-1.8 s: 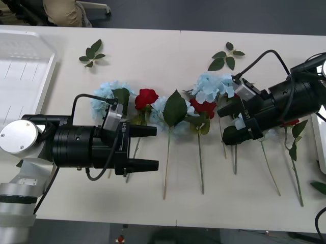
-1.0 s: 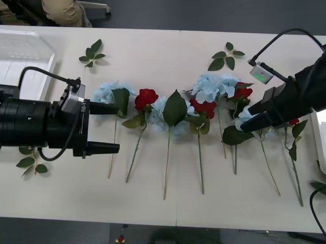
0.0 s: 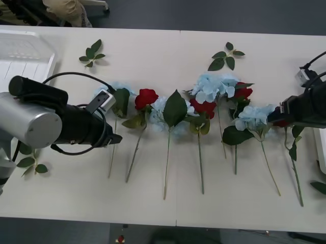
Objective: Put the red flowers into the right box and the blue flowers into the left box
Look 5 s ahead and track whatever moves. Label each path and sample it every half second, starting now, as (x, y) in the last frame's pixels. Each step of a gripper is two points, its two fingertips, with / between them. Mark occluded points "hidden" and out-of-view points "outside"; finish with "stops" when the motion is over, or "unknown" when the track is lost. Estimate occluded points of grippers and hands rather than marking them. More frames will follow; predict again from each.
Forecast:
blue hydrangea: (113, 123) (113, 123) (115, 123) (119, 115) (43, 69) hidden (3, 102) stops
red rose: (141, 130) (141, 130) (141, 130) (148, 133) stops
blue hydrangea: (173, 135) (173, 135) (173, 135) (178, 140) stops
red rose: (291, 149) (291, 149) (291, 149) (291, 149) (291, 149) (291, 149) (290, 149) (297, 131) (317, 69) hidden hidden
left gripper: (102, 130)/(122, 139) (106, 137)/(126, 146) (114, 140)/(121, 143) (114, 133)/(118, 136) (36, 98)/(39, 100) outside outside (2, 112)/(9, 99) (76, 110)/(91, 114) (125, 134)/(142, 143) (140, 150)/(157, 159)
right gripper: (277, 111)/(268, 119) (294, 116)/(285, 124) (292, 124)/(280, 129) (290, 131)/(275, 135) (288, 136)/(270, 140) (287, 136)/(270, 139) (284, 137)/(276, 138) (290, 118)/(286, 120) (317, 82)/(313, 83) outside outside

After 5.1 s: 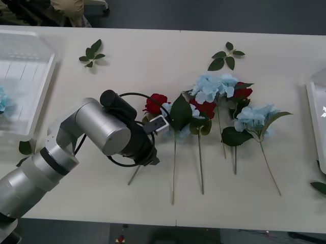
red rose: (149, 134) (148, 133) (147, 127) (109, 96) (160, 46) (198, 29) (210, 29) (212, 26) stops
blue hydrangea: (178, 140) (178, 140) (184, 148) stops
left gripper: (142, 153)/(158, 162) (144, 151)/(150, 155) (142, 147)/(146, 150) (104, 118)/(108, 121) (159, 73)/(161, 76) (203, 48)/(206, 52) (217, 45)/(220, 49) (221, 40)/(223, 44) (224, 36)/(226, 41) stops
right gripper: outside outside outside (325, 79)/(323, 82) (298, 92)/(293, 95) (289, 94)/(285, 97) (278, 86)/(265, 102) (264, 85)/(251, 107) (244, 76)/(233, 99) (226, 76)/(215, 95) (208, 75)/(198, 92)

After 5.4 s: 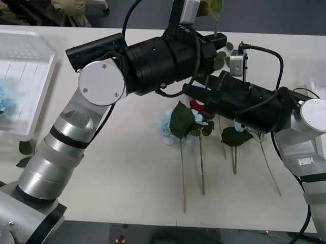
red rose: (213, 24) (213, 22) (216, 23) (247, 42) (265, 53) hidden hidden hidden (322, 97) stops
blue hydrangea: (182, 147) (182, 147) (182, 147) (182, 147) (182, 147) (182, 147) (182, 147) (182, 147) (184, 146) (120, 107) (32, 57)
left gripper: (224, 36)/(226, 41) (220, 35)/(229, 42) (208, 28)/(240, 48) (208, 29)/(241, 48) (199, 49)/(228, 67) (176, 100)/(197, 114) (168, 142)/(185, 152) (180, 150)/(199, 158) (186, 157)/(194, 161) (117, 119)/(121, 123) outside
right gripper: (193, 75)/(183, 89) (193, 78)/(191, 82) (196, 78)/(193, 81) (242, 95)/(240, 98) (270, 106)/(268, 108) outside outside outside outside outside (304, 132)/(294, 135)

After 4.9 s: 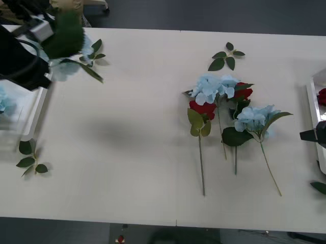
blue hydrangea: (55, 69) (12, 59) (17, 80) (17, 77) stops
blue hydrangea: (257, 142) (257, 142) (257, 142) (257, 142) (258, 141) (260, 141) (262, 140) (274, 125) (266, 109) (254, 93) (224, 80)
left gripper: (46, 80)/(50, 83) outside (1, 87)/(5, 90) (16, 63)/(29, 69) (52, 63)/(69, 75) (104, 78)/(118, 99) (155, 94)/(167, 124) (140, 100)/(150, 128) (145, 108)/(153, 131) (155, 117)/(161, 135) (177, 110)/(184, 125)
right gripper: (310, 132)/(300, 136) (288, 136)/(276, 140) (271, 142)/(255, 147) (268, 145)/(252, 150) (267, 147)/(253, 151) (266, 148)/(256, 151) (265, 149)/(260, 151) (275, 130)/(272, 132) (266, 116)/(263, 119) (251, 104)/(248, 107) (220, 97)/(218, 100)

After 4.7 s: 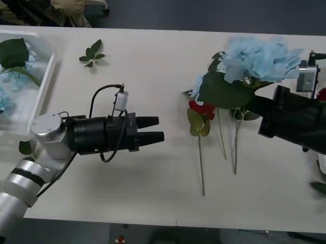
blue hydrangea: (249, 86) (216, 78) (197, 74) (165, 66) (85, 42) (4, 18) hidden hidden hidden (4, 84) (4, 84)
left gripper: (158, 120)/(164, 136) (180, 112)/(187, 124) (190, 115)/(195, 122) (181, 115)/(184, 119) (99, 103)/(101, 107) (17, 92)/(18, 96) outside outside outside outside (101, 90)/(112, 110)
right gripper: (244, 100)/(242, 103) (213, 96)/(211, 99) (194, 92)/(192, 95) (182, 91)/(179, 96) (198, 102)/(192, 113) (215, 113)/(206, 131) (253, 123)/(246, 127) (256, 115)/(249, 110) (253, 112)/(245, 106) (249, 112)/(240, 104) (245, 118)/(234, 110)

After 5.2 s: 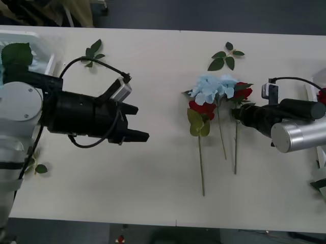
red rose: (241, 122) (241, 122) (241, 122) (240, 123) (245, 117) (252, 110) hidden hidden hidden hidden hidden
left gripper: (138, 110)/(149, 137) (152, 126)/(165, 157) (146, 123)/(157, 153) (139, 120)/(150, 150) (137, 119)/(147, 150) stops
right gripper: (244, 120)/(232, 112) (238, 124)/(220, 116) (236, 124)/(224, 119) (235, 125)/(229, 123) (240, 121)/(235, 119) (247, 116)/(242, 114) outside outside outside outside outside

